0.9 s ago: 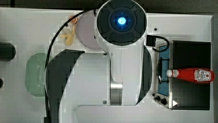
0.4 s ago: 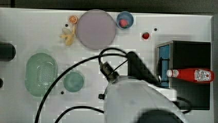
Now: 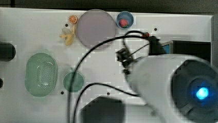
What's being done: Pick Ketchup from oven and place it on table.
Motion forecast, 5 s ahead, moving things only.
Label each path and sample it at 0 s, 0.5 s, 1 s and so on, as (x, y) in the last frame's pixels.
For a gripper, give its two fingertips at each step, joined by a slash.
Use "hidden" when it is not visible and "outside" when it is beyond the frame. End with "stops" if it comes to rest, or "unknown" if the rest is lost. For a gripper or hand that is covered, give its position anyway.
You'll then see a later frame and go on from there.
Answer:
red ketchup bottle: hidden hidden (192, 75) (192, 75) (192, 75) (194, 75) (185, 64) hidden hidden hidden hidden
gripper: (135, 83)/(121, 60) (171, 82)/(166, 60) (201, 88)/(202, 69) (215, 93)/(217, 74) (203, 85)/(204, 67) (197, 83)/(198, 70) (202, 76)/(201, 59) (135, 53)/(127, 40) (120, 64)/(113, 56) (121, 68)/(115, 60) (120, 74)/(111, 63)

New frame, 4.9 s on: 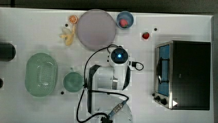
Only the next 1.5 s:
gripper: (121, 73)/(113, 62) (122, 44)/(111, 29) (131, 44)/(116, 24) (134, 69)/(121, 49)

